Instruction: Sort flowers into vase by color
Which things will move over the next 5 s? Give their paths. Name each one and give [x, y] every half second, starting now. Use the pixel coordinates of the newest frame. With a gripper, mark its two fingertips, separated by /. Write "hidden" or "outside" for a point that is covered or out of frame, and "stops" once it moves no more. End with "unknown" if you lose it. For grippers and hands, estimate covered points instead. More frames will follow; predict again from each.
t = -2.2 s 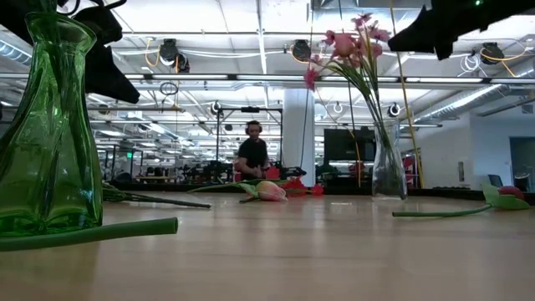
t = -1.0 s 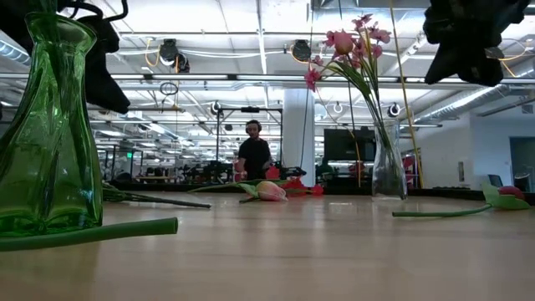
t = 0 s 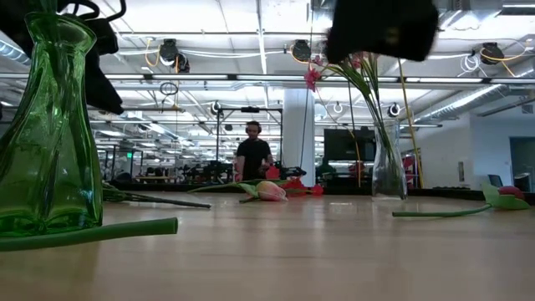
dark red tulip: [84, 235] [84, 235] [84, 240] [97, 242] [137, 240] [187, 228] [221, 223] [226, 234] [234, 232] [252, 227] [251, 228]
robot's right gripper: [328, 58]/[328, 59] outside/[101, 57] [26, 236]/[89, 231] [47, 241]/[86, 238] [325, 267]/[325, 267] outside outside [361, 98]/[358, 108] [356, 223]/[343, 213] [370, 261]/[354, 240] outside

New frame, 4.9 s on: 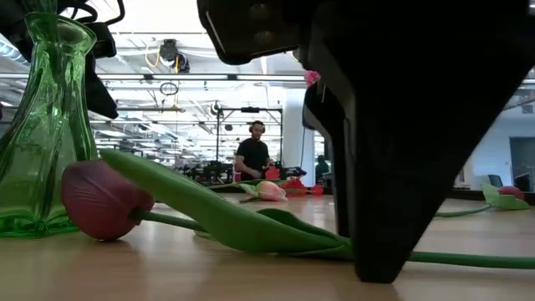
dark red tulip: [255, 227] [234, 229] [385, 7] [345, 40] [300, 45] [202, 24] [148, 16] [93, 9] [61, 18] [62, 52] [66, 55]
robot's right gripper: outside/[354, 299] [375, 278]/[374, 277] [474, 21]/[474, 22] [352, 59]/[352, 59] [290, 3]/[290, 3] outside outside outside outside outside outside/[166, 1]

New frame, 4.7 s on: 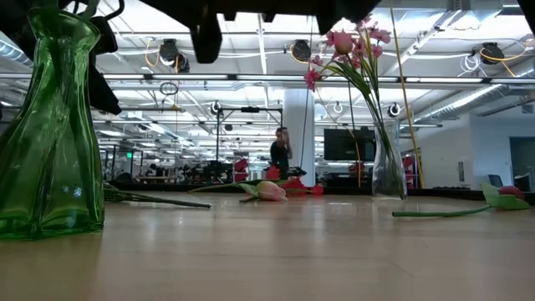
white flower bunch: [113, 195] [113, 195] [113, 195] [113, 195] [113, 195] [113, 195] [116, 195] [157, 195] [251, 192] [288, 197] [288, 201]
robot's left gripper: [121, 113]/[117, 104] [121, 113]/[118, 104] [123, 112]/[120, 103] [129, 90]/[126, 79] [129, 90]/[126, 79] [127, 92]/[124, 81] stops
robot's right gripper: outside outside/[218, 17] [268, 95]/[275, 102] [224, 150]/[226, 151] [181, 162]/[184, 164] [178, 200]/[189, 202] [208, 226]/[212, 225] [238, 227]/[238, 227] [410, 192]/[410, 192] [465, 173]/[465, 174] [380, 147]/[388, 160]

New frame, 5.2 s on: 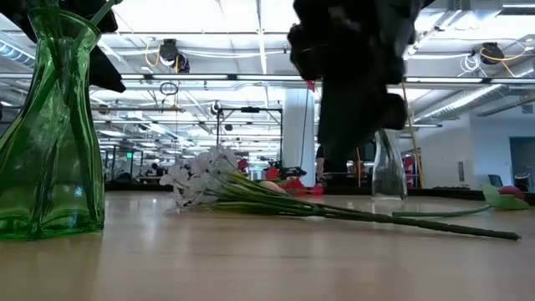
white flower bunch: [288, 201] [284, 200] [279, 199] [283, 167] [301, 89] [387, 23] [381, 23] [384, 33] [396, 54] [396, 77] [396, 83]
robot's left gripper: [126, 91]/[121, 81] [126, 91]/[121, 81] [126, 92]/[122, 82] [125, 92]/[121, 82] [125, 92]/[120, 82] [124, 87]/[118, 75] [139, 81]/[135, 70] [141, 85]/[138, 75] stops
robot's right gripper: [327, 145]/[340, 161] [287, 161]/[305, 176] [277, 219]/[296, 220] [299, 221]/[300, 221] [314, 128]/[314, 128] [390, 43]/[390, 43] [373, 11]/[373, 11] [377, 35]/[378, 35] [388, 63]/[388, 63] [386, 97]/[386, 97] [384, 106]/[386, 108]

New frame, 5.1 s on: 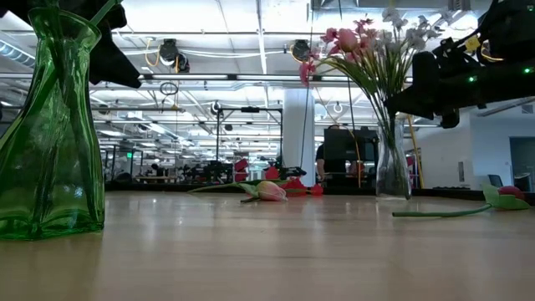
robot's left gripper: [141, 85]/[139, 76] [141, 85]/[139, 76] [141, 85]/[139, 76] [141, 85]/[139, 76] [150, 86]/[150, 78] [179, 89]/[179, 86] [219, 114]/[214, 116] [228, 162]/[218, 166] [236, 181]/[225, 187] [255, 162]/[246, 169] [250, 178]/[240, 184]
robot's right gripper: [384, 105]/[386, 108] [372, 99]/[380, 104] [382, 74]/[391, 81] [419, 91]/[427, 101] [470, 90]/[484, 107] [499, 106]/[512, 119] [482, 132]/[496, 141] [459, 135]/[476, 146] [453, 132]/[471, 145] stops

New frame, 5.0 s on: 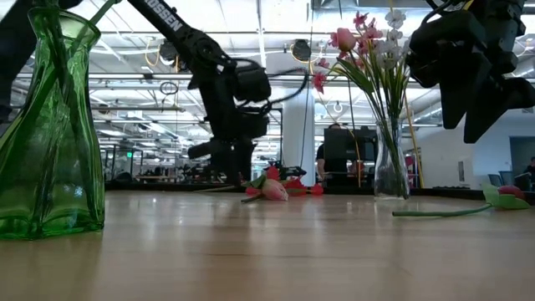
light pink tulip: [254, 187] [251, 188] [270, 116] [302, 48] [323, 47] [339, 38] [356, 29] [356, 29] [356, 31] [357, 27] [364, 23]
robot's left gripper: [250, 178]/[240, 184] [240, 187]/[237, 189] [249, 126]/[249, 126] [297, 42]/[297, 42] [352, 4]/[352, 4] outside outside outside outside outside outside
robot's right gripper: [450, 132]/[470, 145] [446, 133]/[464, 145] [423, 134]/[437, 142] [487, 109]/[484, 121] [418, 2]/[416, 33] outside outside outside outside outside outside

